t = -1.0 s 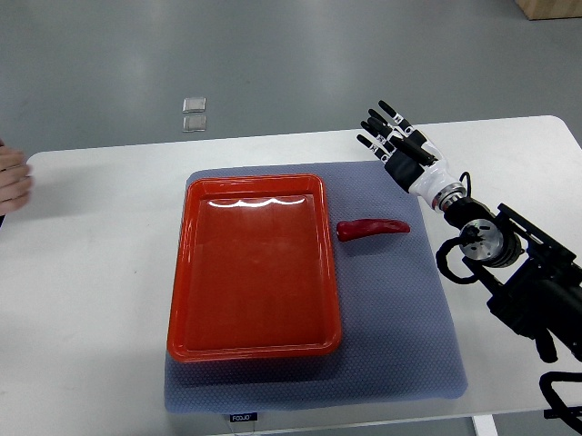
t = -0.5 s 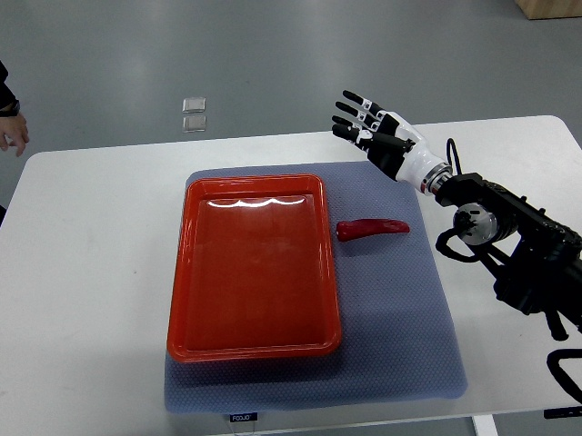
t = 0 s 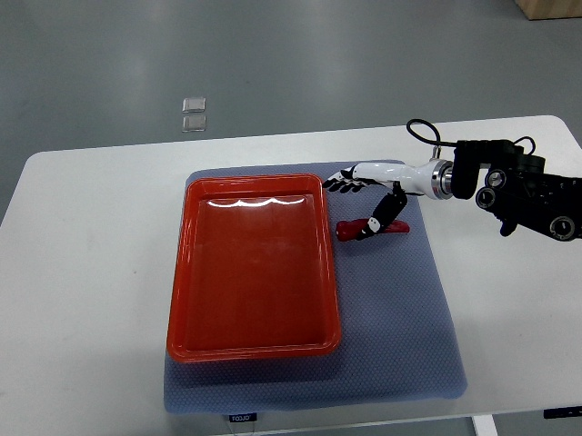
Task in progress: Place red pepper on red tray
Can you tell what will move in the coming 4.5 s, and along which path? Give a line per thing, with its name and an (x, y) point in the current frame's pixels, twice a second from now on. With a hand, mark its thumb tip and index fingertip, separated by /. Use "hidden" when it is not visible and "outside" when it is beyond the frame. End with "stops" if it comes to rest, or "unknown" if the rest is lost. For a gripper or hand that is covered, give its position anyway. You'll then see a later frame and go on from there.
red pepper: (371, 228) (371, 230) (371, 231) (362, 215) (341, 170) (258, 191) (252, 228) (256, 236) (258, 242) (258, 242)
right black and white robot hand: (359, 237)/(328, 188) (361, 240)/(335, 203) (363, 243)/(342, 217) (356, 228)/(338, 209) (337, 184)/(316, 165) (256, 203)/(236, 186) (246, 240)/(228, 223) (252, 249)/(234, 233) (257, 232)/(231, 184) (256, 137)/(262, 75)

